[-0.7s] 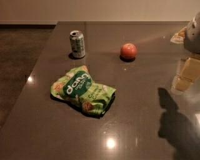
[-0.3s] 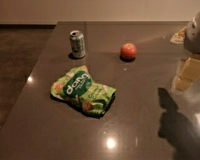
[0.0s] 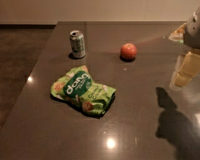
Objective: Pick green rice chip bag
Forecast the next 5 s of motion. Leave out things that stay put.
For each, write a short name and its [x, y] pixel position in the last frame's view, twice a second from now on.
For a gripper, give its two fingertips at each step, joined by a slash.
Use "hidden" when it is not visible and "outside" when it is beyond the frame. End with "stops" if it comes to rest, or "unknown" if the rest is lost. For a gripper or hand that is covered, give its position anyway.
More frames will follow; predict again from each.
green rice chip bag: [83, 91] [83, 91] [83, 91] [83, 91] [83, 91] [83, 91] [83, 90] [83, 87] [82, 84] [86, 78] [88, 68]
robot gripper: [174, 88]/[170, 38] [151, 85]/[149, 35] [129, 91]/[129, 43] [107, 101]/[109, 57] [92, 110]/[94, 71] [90, 111]/[92, 75] [90, 107]/[92, 79] [91, 102]/[93, 83] [92, 97]/[93, 88] [96, 88]/[97, 79] [100, 77]/[101, 69]

